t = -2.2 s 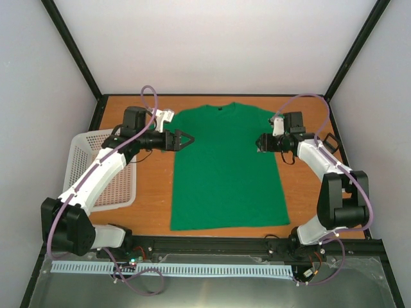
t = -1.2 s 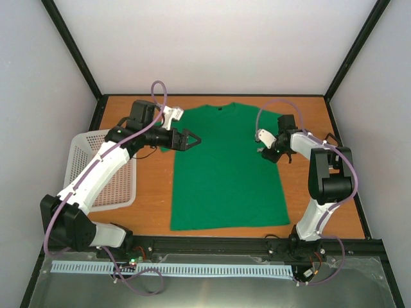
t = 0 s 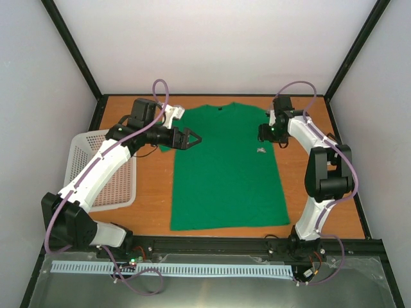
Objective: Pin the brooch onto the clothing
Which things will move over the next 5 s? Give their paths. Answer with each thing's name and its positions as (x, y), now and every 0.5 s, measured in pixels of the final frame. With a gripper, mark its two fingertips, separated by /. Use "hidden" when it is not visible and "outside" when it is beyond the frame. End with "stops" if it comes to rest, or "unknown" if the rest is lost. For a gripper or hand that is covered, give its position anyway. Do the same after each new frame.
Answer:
small gold brooch: (261, 150) (261, 150) (261, 150) (261, 150) (262, 150) (263, 150) (252, 147) (224, 155) (209, 165) (205, 171) (205, 173)
robot's left gripper: (186, 137)/(201, 140) (187, 138)/(201, 140) (186, 137)/(201, 140) (186, 137)/(201, 140) (186, 137)/(201, 140) (186, 137)/(201, 140) (184, 136)/(200, 139) (192, 143)/(199, 158) (201, 157)/(200, 173) (206, 167)/(204, 177) (206, 170)/(205, 176)
robot's right gripper: (259, 139)/(273, 140) (257, 148)/(271, 150) (255, 150)/(267, 151) (255, 152)/(267, 154) (256, 152)/(268, 153) (258, 152)/(267, 153) (256, 146)/(264, 146) (221, 158)/(225, 159) (208, 171)/(209, 173) (206, 174)/(206, 175) (205, 174)/(206, 176)

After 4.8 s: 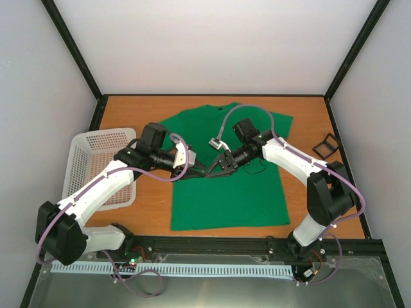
small gold brooch: (205, 173) (205, 173) (207, 171) (204, 132) (204, 115) (207, 115) (208, 115) (208, 116) (208, 126) (207, 126) (210, 122)
robot's left gripper: (206, 169)/(205, 176) (205, 172)/(205, 175) (206, 168)/(206, 169) (200, 129)/(200, 129) (201, 113)/(201, 113) (205, 112)/(205, 112) (206, 113)/(206, 113) (206, 113)/(206, 113) (204, 123)/(204, 123) (203, 124)/(203, 124) (207, 121)/(207, 121)
robot's right gripper: (205, 174)/(206, 176) (205, 174)/(206, 176) (209, 166)/(213, 167) (230, 137)/(247, 134) (215, 120)/(220, 123) (209, 115)/(210, 118) (209, 113)/(209, 117) (209, 118)/(211, 123) (228, 134)/(232, 126) (222, 121)/(228, 108) (219, 118)/(225, 104)

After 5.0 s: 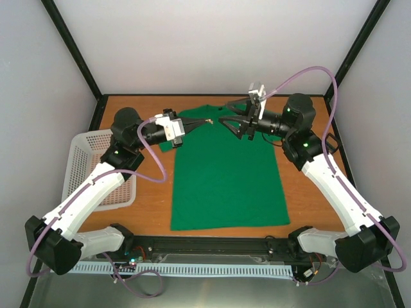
small gold brooch: (210, 121) (213, 130) (213, 133) (214, 133) (214, 132) (215, 124) (225, 110) (216, 109) stops
robot's left gripper: (207, 121)/(207, 121) (210, 129)/(210, 129) (211, 133)/(211, 133) (211, 133)/(211, 133) (211, 132)/(211, 133) (195, 106)/(203, 130) (152, 97)/(172, 100) (178, 116)/(189, 119) (195, 122)/(205, 128) (195, 128)/(204, 135) (196, 127)/(204, 133)
robot's right gripper: (219, 118)/(225, 105) (218, 134)/(218, 125) (213, 137)/(213, 132) (212, 136)/(212, 134) (211, 135)/(211, 134) (215, 130)/(215, 129) (226, 111)/(226, 111) (216, 109)/(216, 109) (217, 107)/(217, 107) (216, 110)/(216, 110) (215, 112)/(215, 112)

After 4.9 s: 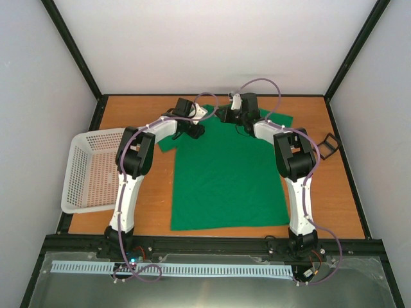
small gold brooch: (215, 110) (213, 110) (207, 113) (205, 112) (203, 115) (203, 115) (204, 116) (203, 117) (202, 119) stops
robot's right gripper: (215, 112)/(215, 112) (212, 111)/(212, 112) (207, 116)/(207, 116) (201, 112)/(202, 112) (201, 117)/(201, 117) (201, 115)/(201, 115) (203, 117)/(203, 117) (202, 119)/(203, 119) (201, 120)/(201, 120) stops

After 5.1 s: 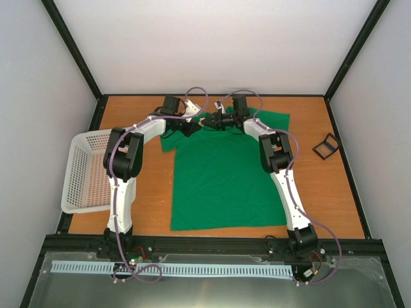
robot's left gripper: (198, 126)/(200, 128) (197, 127)/(201, 130) (198, 133)/(200, 135) (197, 131)/(199, 132) (198, 132)/(198, 132) (199, 130)/(199, 130) (199, 129)/(199, 129) (198, 131)/(198, 131) (198, 131)/(198, 131) (197, 131)/(198, 131) (182, 126)/(187, 127)

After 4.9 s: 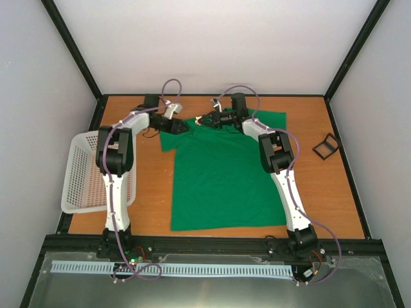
small gold brooch: (198, 121) (198, 123) (198, 123) (198, 122) (199, 126) stops
robot's left gripper: (184, 129)/(188, 130) (190, 121)/(193, 123) (194, 124)/(196, 125) (197, 125)/(197, 125) (197, 130)/(197, 130) stops
robot's right gripper: (198, 122)/(198, 122) (198, 124)/(198, 124) (198, 125)/(198, 125) (198, 124)/(198, 124) (200, 120)/(202, 122) (210, 129)/(214, 124) (209, 140)/(213, 133) (206, 142)/(210, 135) (200, 138)/(205, 131) (198, 138)/(203, 133) (198, 138)/(204, 135)

